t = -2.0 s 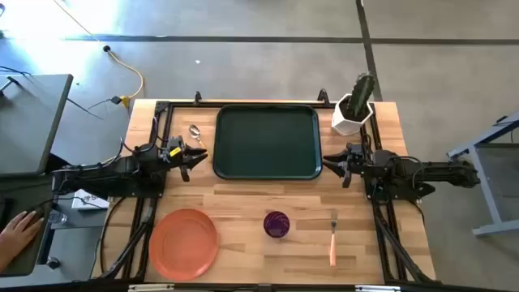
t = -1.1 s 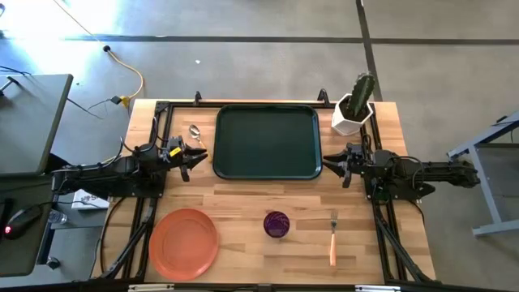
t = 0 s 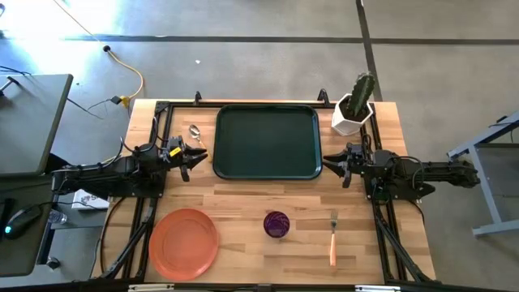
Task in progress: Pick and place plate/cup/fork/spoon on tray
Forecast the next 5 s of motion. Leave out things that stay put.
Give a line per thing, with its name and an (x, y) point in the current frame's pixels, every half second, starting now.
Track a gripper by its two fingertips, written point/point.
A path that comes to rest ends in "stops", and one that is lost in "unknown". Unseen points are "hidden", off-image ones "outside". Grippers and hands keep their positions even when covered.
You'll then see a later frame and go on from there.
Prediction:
robot's left gripper: (207, 151)/(208, 155) (207, 151)/(208, 155) (207, 151)/(208, 155) (207, 151)/(208, 155) (207, 151)/(208, 155) (207, 151)/(208, 155) (202, 140)/(205, 143) (192, 123)/(193, 125) (188, 110)/(192, 110) (196, 120)/(201, 118) (197, 131)/(202, 129)

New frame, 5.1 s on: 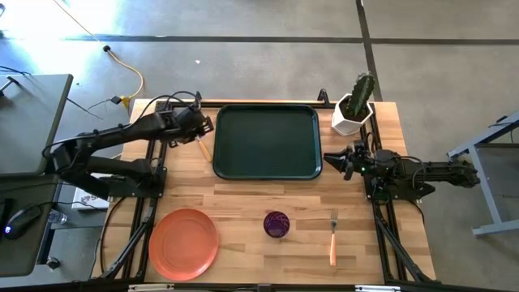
spoon with orange handle: (200, 143) (200, 143) (200, 143) (200, 143) (200, 143) (201, 143) (202, 142) (203, 142) (214, 133) (223, 127) (226, 126)
robot's left gripper: (197, 134)/(203, 132) (199, 144)/(205, 141) (198, 146)/(203, 143) (199, 147)/(204, 144) (201, 149)/(206, 146) (201, 150)/(206, 148) (202, 148)/(204, 148) (202, 148)/(204, 147) (209, 138)/(211, 138) (227, 133)/(229, 132) (221, 127)/(223, 126)

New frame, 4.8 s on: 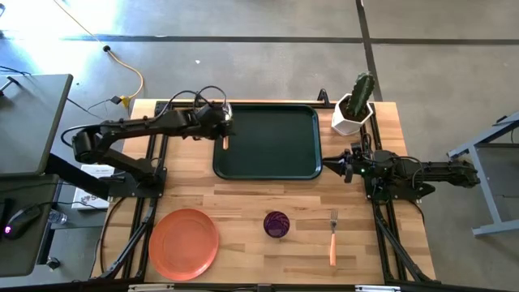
spoon with orange handle: (226, 126) (225, 127) (228, 136) (230, 141) stops
robot's left gripper: (225, 131)/(227, 130) (223, 132)/(226, 132) (229, 146)/(231, 145) (228, 147)/(230, 147) (227, 147)/(231, 147) (227, 147)/(232, 146) (227, 148)/(232, 148) (228, 137)/(233, 137) (231, 117)/(236, 118) (229, 112)/(233, 114) (229, 112)/(233, 114)
robot's right gripper: (322, 162)/(322, 159) (323, 159)/(323, 157) (323, 160)/(323, 157) (322, 160)/(323, 158) (322, 160)/(323, 158) (322, 160)/(323, 158) (322, 161)/(323, 159) (330, 156)/(329, 154) (338, 165)/(337, 167) (324, 208)/(328, 209) (330, 229)/(336, 230)

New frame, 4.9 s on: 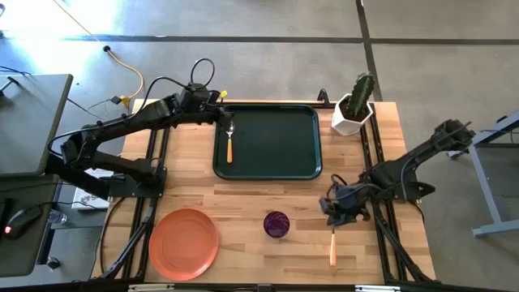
fork with peach handle: (333, 238) (333, 238) (333, 238) (334, 238) (335, 238) (333, 236) (326, 228) hidden hidden (299, 123) (285, 106)
robot's right gripper: (328, 226)/(334, 227) (333, 235)/(339, 236) (333, 238)/(339, 239) (331, 239)/(337, 240) (335, 239)/(336, 239) (336, 235)/(336, 235) (326, 230)/(327, 230) (320, 203)/(321, 203) (320, 166)/(321, 166) (307, 133)/(308, 133) (285, 105)/(286, 105)

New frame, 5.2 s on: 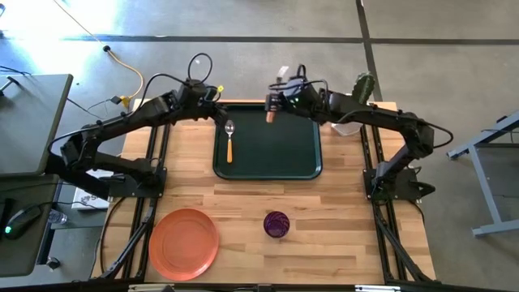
fork with peach handle: (276, 95) (264, 80) (248, 68) (242, 107) (238, 137) (238, 144) stops
robot's left gripper: (223, 105)/(227, 108) (208, 92)/(213, 95) (203, 90)/(208, 93) (195, 91)/(201, 94) (195, 93)/(200, 95) (195, 93)/(200, 96) (195, 93)/(200, 96) (195, 93)/(200, 96) (195, 93)/(200, 96) (195, 93)/(200, 96) (193, 98)/(198, 102)
robot's right gripper: (273, 96)/(274, 96) (262, 81)/(262, 81) (247, 70)/(247, 70) (238, 109)/(239, 109) (235, 137)/(236, 137) (237, 146)/(238, 146) (238, 141)/(238, 141) stops

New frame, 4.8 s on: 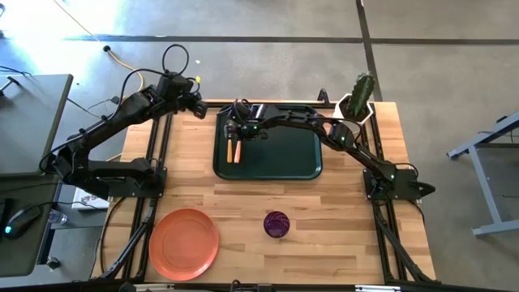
orange plate: (184, 244) (184, 244) (184, 244) (184, 244) (184, 244) (184, 244) (184, 244) (184, 244) (188, 242) (194, 239) (197, 238)
robot's left gripper: (194, 95)/(199, 98) (190, 103)/(195, 107) (195, 126)/(197, 131) (200, 157)/(201, 163) (194, 181)/(194, 187) (191, 199)/(190, 205) (193, 203)/(192, 209) (194, 204)/(193, 210) (194, 206)/(193, 209) (192, 207)/(192, 207) (197, 195)/(197, 195)
robot's right gripper: (237, 140)/(240, 140) (238, 135)/(241, 135) (242, 122)/(244, 121) (262, 99)/(265, 97) (284, 89)/(286, 87) (290, 90)/(292, 88) (290, 93)/(292, 91) stops

